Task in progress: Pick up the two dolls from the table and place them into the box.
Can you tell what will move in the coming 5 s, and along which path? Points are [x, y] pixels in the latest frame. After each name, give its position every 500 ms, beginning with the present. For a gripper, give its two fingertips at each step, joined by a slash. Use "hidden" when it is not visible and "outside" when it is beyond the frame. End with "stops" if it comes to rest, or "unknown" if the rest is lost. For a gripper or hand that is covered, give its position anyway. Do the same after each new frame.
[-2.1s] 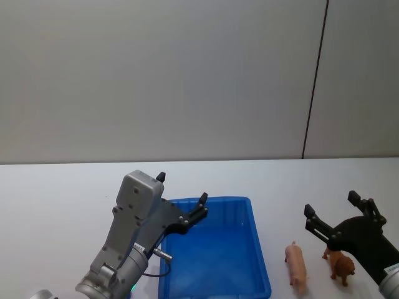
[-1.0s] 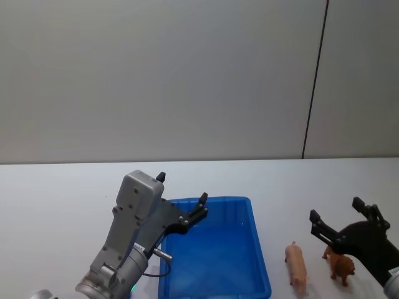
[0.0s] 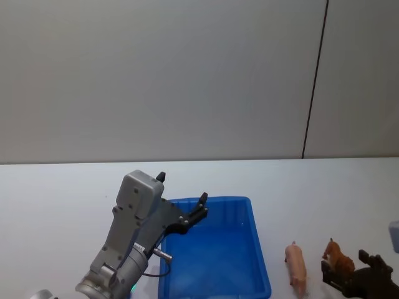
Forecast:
brown toy lion: [339, 262] [339, 262] [338, 242] [300, 209] [244, 236] [221, 277] [217, 278] stops
pink toy pig: [296, 267] [296, 267] [296, 267] [296, 267] [296, 267] [296, 267] [296, 267] [296, 267] [296, 267] [296, 267] [299, 257]
right gripper: [324, 262]/[362, 251] [334, 264]/[356, 257] [333, 245]/[353, 239] [296, 216]/[316, 205] [244, 219]/[264, 205] [221, 226]/[249, 206] [237, 230]/[271, 209] [264, 241]/[300, 223] [279, 257]/[313, 243] [284, 274]/[311, 264] [294, 265]/[311, 259]

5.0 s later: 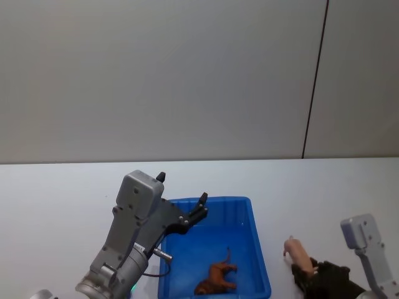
pink toy pig: [299, 257] [291, 222] [256, 236] [222, 250] [215, 252] stops
blue toy figure: [118, 289] [118, 289] [118, 289] [118, 289] [118, 289] [118, 289] [118, 289] [118, 289] [118, 289] [122, 287] [124, 267]
left gripper: [163, 173]/[205, 194] [163, 173]/[205, 194] [163, 173]/[205, 194] [163, 173]/[205, 194] [163, 173]/[205, 194] [158, 177]/[201, 197] [131, 199]/[175, 216] [100, 239]/[148, 250] [93, 273]/[140, 280] [108, 276]/[140, 281] [115, 257]/[138, 263]
right gripper: [294, 265]/[311, 259] [286, 231]/[303, 224] [254, 229]/[276, 216] [222, 227]/[249, 209] [235, 233]/[267, 209] [260, 236]/[293, 214] [270, 238]/[303, 216] [272, 239]/[306, 216] stops

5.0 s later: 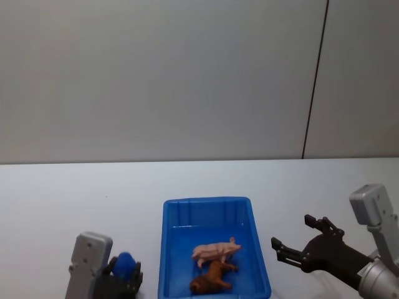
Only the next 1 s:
blue toy figure: [124, 267] [152, 218] [183, 259]
left gripper: [115, 257]/[138, 263] [145, 210]/[165, 216] [181, 191]/[216, 207]

